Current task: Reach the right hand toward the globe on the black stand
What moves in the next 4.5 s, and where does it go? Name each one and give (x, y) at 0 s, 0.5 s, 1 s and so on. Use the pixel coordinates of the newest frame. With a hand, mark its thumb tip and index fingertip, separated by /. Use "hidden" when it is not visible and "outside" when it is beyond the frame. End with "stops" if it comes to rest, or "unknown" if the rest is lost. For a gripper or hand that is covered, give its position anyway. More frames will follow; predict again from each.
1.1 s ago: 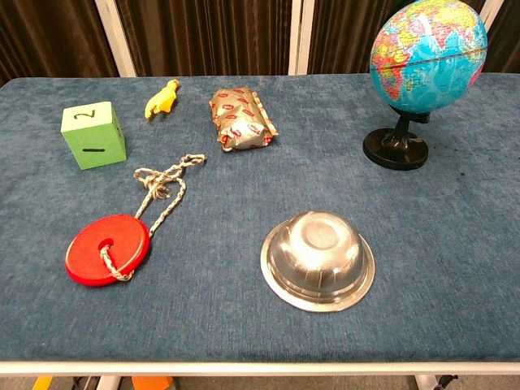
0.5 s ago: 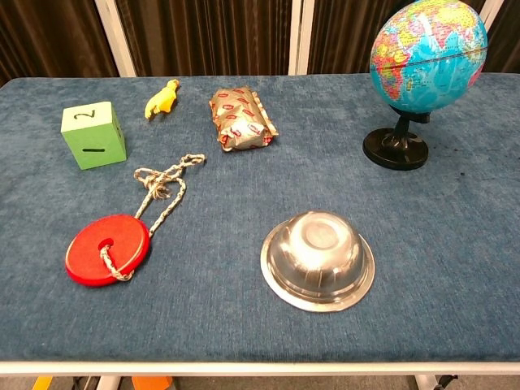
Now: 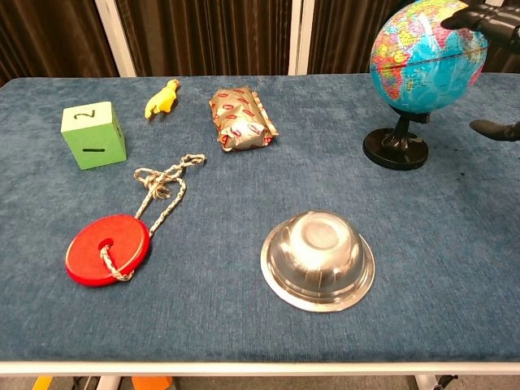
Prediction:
right hand: (471, 124)/(442, 24) (492, 126)/(470, 26) outside (489, 141)/(463, 36) outside outside outside (482, 139)/(456, 44) (505, 137)/(487, 47) outside

